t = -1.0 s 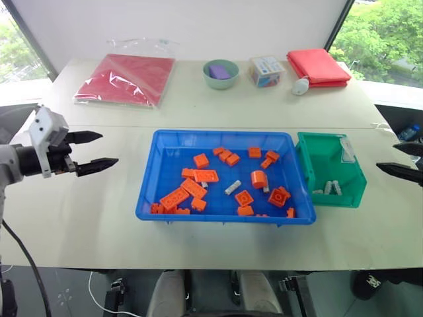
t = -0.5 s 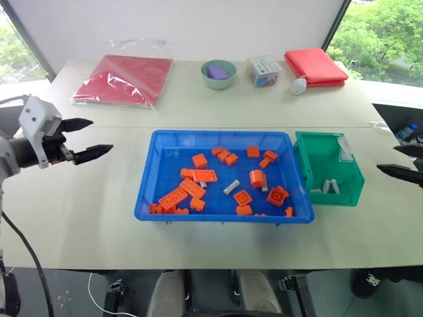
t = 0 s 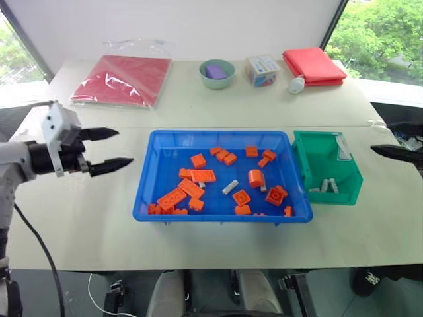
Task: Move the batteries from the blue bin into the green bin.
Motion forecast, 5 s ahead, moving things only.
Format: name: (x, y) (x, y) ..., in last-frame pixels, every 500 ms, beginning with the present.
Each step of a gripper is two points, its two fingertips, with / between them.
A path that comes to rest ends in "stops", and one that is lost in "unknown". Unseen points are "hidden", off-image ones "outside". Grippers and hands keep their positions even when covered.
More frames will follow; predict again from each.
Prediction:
long orange brick: (205, 176) (205, 176) (205, 176) (205, 176) (202, 173) (200, 168) (171, 162) (166, 183) (167, 180) stops
grey battery: (201, 179) (201, 179) (201, 179) (201, 179) (201, 179) (201, 179) (201, 179) (201, 179) (201, 178) (206, 171) (236, 155)
left gripper: (120, 133)/(134, 159) (161, 158)/(164, 192) (160, 155)/(164, 188) (160, 151)/(165, 184) (161, 149)/(166, 181) (164, 147)/(168, 180) (165, 146)/(170, 179) (167, 148)/(171, 181) (167, 150)/(171, 183) (168, 150)/(171, 183) (172, 151)/(176, 184)
right gripper: (386, 126)/(370, 147) (238, 146)/(243, 174) (224, 150)/(228, 177) (211, 154)/(213, 179) (207, 160)/(206, 182) (208, 164)/(207, 176) (186, 147)/(183, 165) (193, 156)/(188, 177) (207, 164)/(200, 180) (210, 167)/(207, 174) (240, 150)/(236, 157)

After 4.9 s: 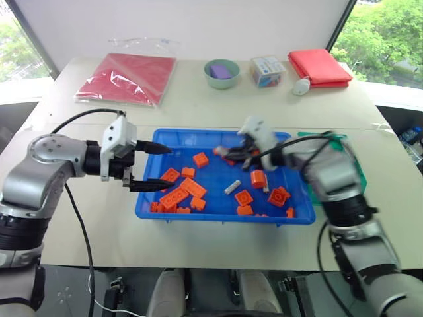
grey battery: (223, 151) (288, 170) hidden hidden hidden hidden hidden hidden hidden hidden hidden
grey battery: (231, 187) (231, 187) (231, 187) (231, 187) (229, 185) (242, 176) (314, 144) hidden hidden hidden hidden
left gripper: (172, 151)/(175, 184) (175, 153)/(179, 185) (175, 153)/(179, 185) (175, 154)/(180, 186) (173, 153)/(179, 186) (173, 148)/(180, 181) (176, 147)/(183, 178) stops
right gripper: (225, 150)/(223, 157) (304, 150)/(289, 159) (293, 152)/(283, 170) (247, 156)/(244, 183) (237, 169)/(236, 185) (247, 173)/(245, 180) (321, 147)/(314, 153) (303, 155)/(292, 167) (282, 169)/(267, 187) (270, 170)/(258, 188) (266, 175)/(258, 193)

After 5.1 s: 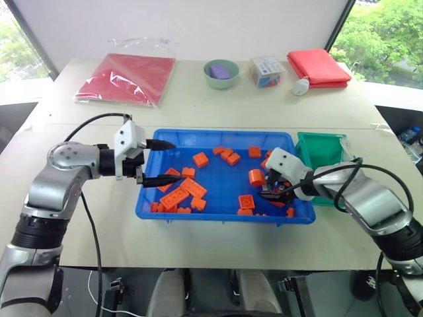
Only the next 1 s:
grey battery: (266, 184) (258, 184) (295, 139)
rounded orange block: (257, 178) (229, 186) (216, 189)
right gripper: (266, 176)/(258, 193) (260, 181)/(257, 187) (298, 135)/(292, 142)

